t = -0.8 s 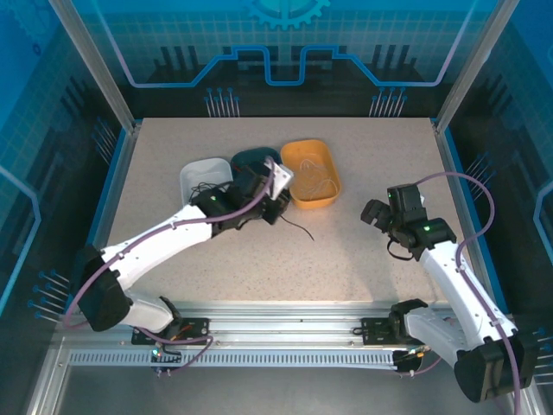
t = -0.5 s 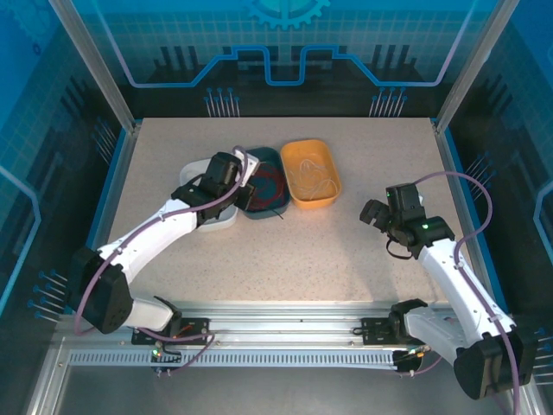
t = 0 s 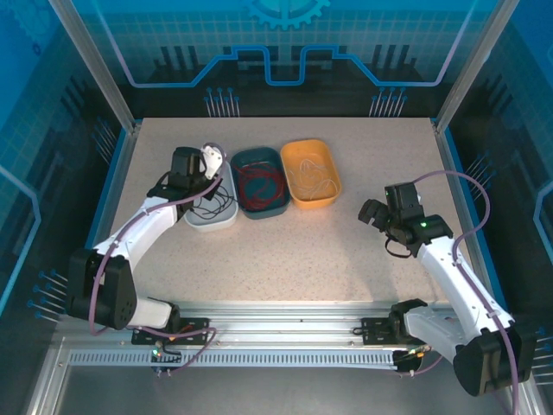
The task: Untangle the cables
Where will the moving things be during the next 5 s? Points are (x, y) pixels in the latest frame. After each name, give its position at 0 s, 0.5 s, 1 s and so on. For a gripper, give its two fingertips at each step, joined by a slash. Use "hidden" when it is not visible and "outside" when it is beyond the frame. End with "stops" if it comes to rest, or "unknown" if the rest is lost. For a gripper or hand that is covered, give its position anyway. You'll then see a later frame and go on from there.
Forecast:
robot's left gripper: (211, 174)/(211, 174) (208, 179)/(208, 179) (206, 187)/(206, 187) (205, 177)/(216, 186) (187, 159)/(218, 171) (177, 196)/(209, 196) (176, 210)/(207, 210) (181, 202)/(211, 203) (176, 196)/(205, 196) (180, 196)/(209, 196) (190, 192)/(217, 196)
robot's right gripper: (369, 213)/(397, 228) (367, 213)/(395, 229) (367, 213)/(395, 229) (366, 213)/(395, 229) (368, 212)/(397, 227) (377, 213)/(407, 226) (375, 212)/(407, 218) (369, 209)/(401, 209) (366, 208)/(397, 206) (358, 203)/(388, 199) (365, 198)/(395, 196)

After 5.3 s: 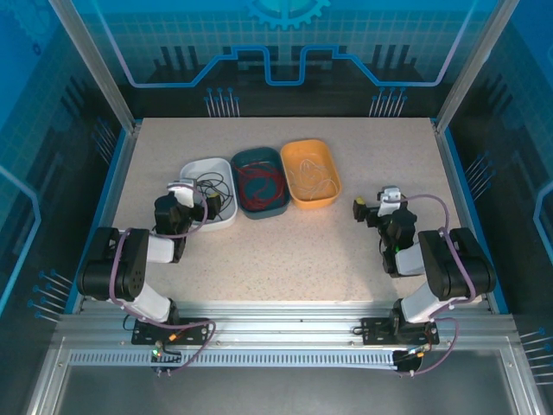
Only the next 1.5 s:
robot's right gripper: (360, 198)/(390, 194) (354, 192)/(381, 187) (359, 192)/(388, 188) (359, 192)/(388, 188)

